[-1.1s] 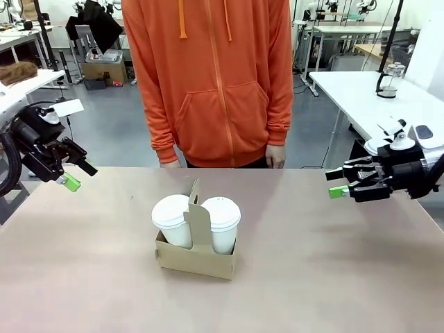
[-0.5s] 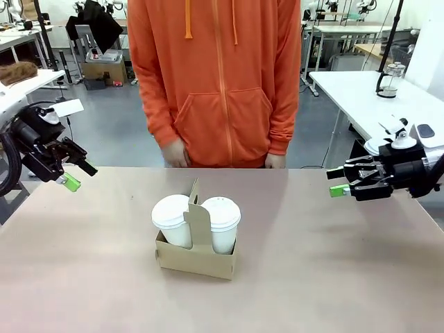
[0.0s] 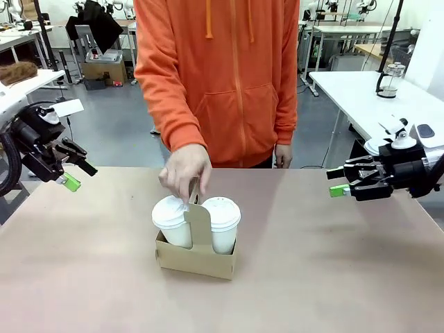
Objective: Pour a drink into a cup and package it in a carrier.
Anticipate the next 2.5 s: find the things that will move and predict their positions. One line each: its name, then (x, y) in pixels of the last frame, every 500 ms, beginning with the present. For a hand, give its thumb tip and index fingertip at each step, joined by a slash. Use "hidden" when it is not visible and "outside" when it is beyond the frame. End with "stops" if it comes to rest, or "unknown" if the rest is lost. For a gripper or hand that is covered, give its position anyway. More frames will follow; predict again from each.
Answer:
brown cardboard cup carrier: (196, 243) (227, 203) (318, 118) (370, 100) (397, 90) (401, 88)
white lidded paper cup: (174, 225) (216, 186) (319, 111) (379, 93) (406, 84) hidden
white lidded paper cup: (221, 228) (251, 190) hidden (381, 87) (390, 85) (396, 83)
human hand on the left: (203, 194)/(187, 202) (247, 157)/(237, 162) (339, 81)/(332, 85) (390, 67)/(386, 71) (419, 61)/(418, 66) (414, 68)/(412, 75)
human hand on the right: (278, 166)/(284, 169) (272, 144)/(274, 148) outside outside outside outside

